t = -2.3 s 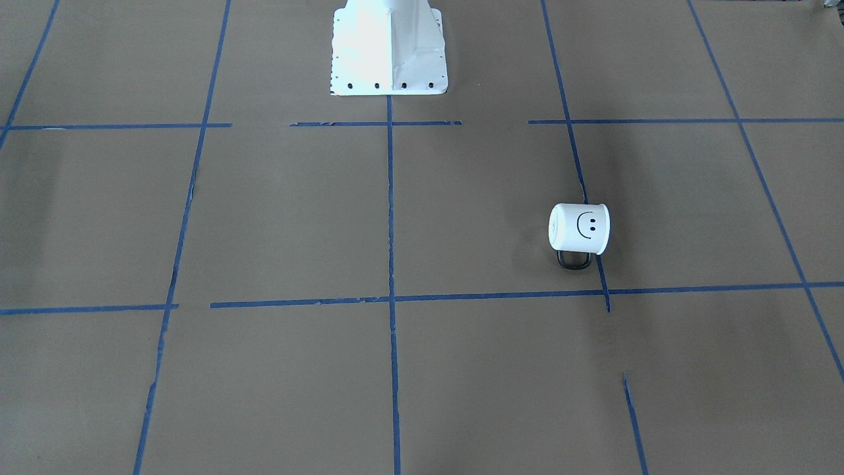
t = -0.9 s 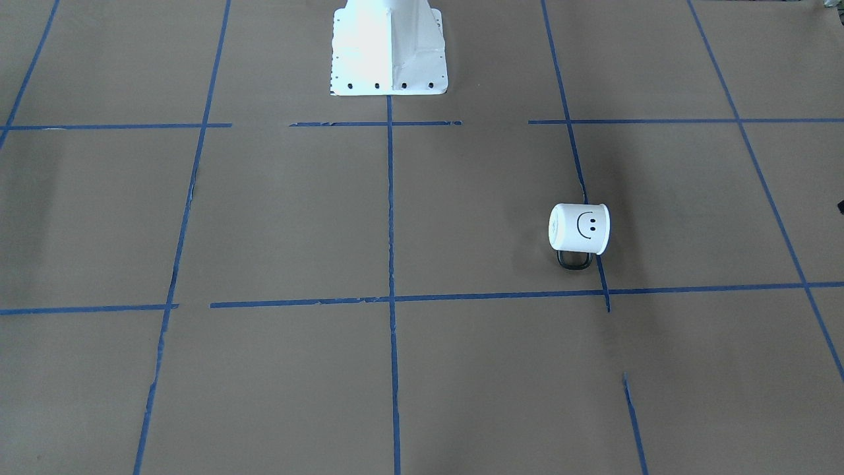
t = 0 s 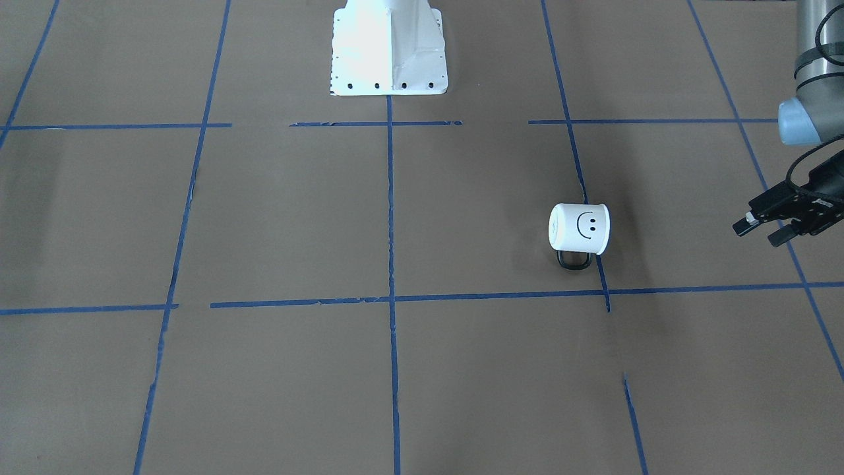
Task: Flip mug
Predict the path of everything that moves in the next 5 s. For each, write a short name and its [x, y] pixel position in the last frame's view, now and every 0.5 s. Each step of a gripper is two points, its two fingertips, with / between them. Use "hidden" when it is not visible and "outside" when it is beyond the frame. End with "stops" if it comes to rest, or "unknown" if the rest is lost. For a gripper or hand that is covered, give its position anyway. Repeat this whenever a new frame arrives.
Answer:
robot's left gripper: [772, 243]/[738, 232] [722, 237]/[696, 226] [662, 231]/[642, 220] [630, 230]/[610, 217] [609, 229]/[588, 215] [597, 228]/[577, 214] [588, 227]/[576, 220] [584, 227]/[573, 221] [578, 225]/[571, 221] [569, 224]/[564, 221] [562, 220]/[561, 219]

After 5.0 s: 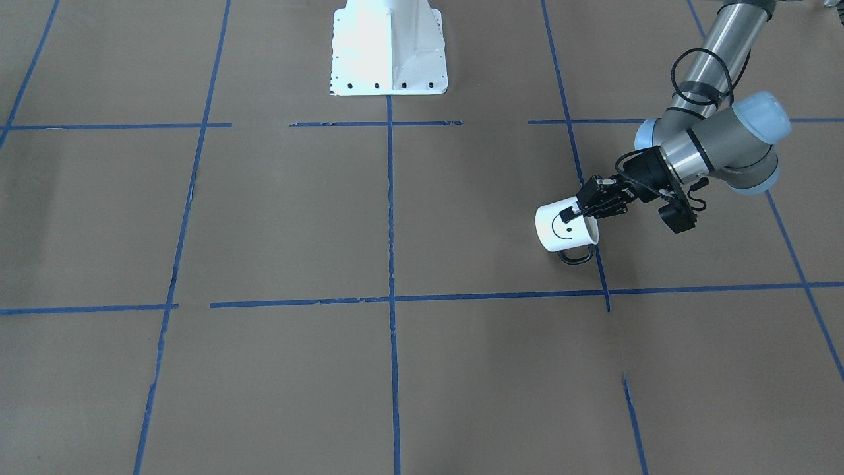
white smiley mug with black handle: [567, 228] [537, 223] [507, 217] [469, 218] [427, 221] [402, 222] [398, 221] [394, 219] [390, 217] stops
robot's left gripper: [562, 220]/[561, 219] [540, 214]/[538, 213] [499, 210]/[497, 210] [452, 218]/[450, 218] [408, 221]/[404, 221] [368, 219]/[364, 219] [370, 221]/[367, 221] [376, 219]/[373, 219] [371, 215]/[368, 214] [383, 212]/[350, 207] [401, 203]/[350, 193]

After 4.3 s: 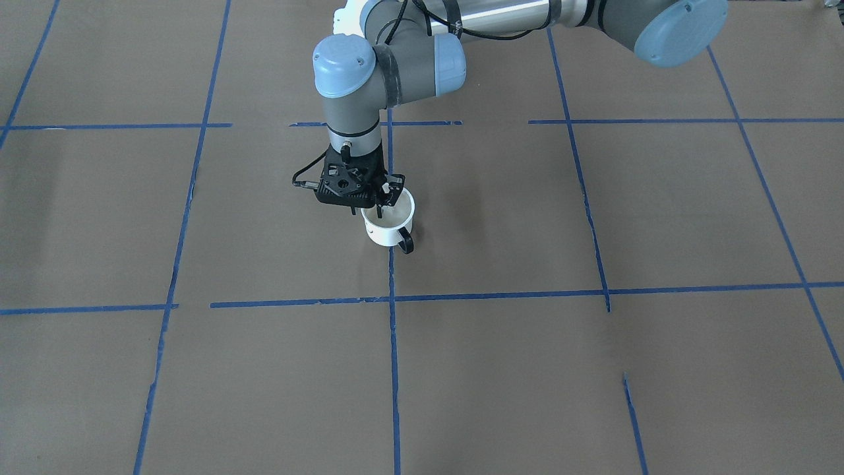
robot's left gripper: [378, 214]/[360, 212] [390, 206]/[341, 199] [440, 208]/[387, 193] [546, 232]/[490, 210] [699, 255]/[638, 233] outside/[801, 228] outside outside outside stops

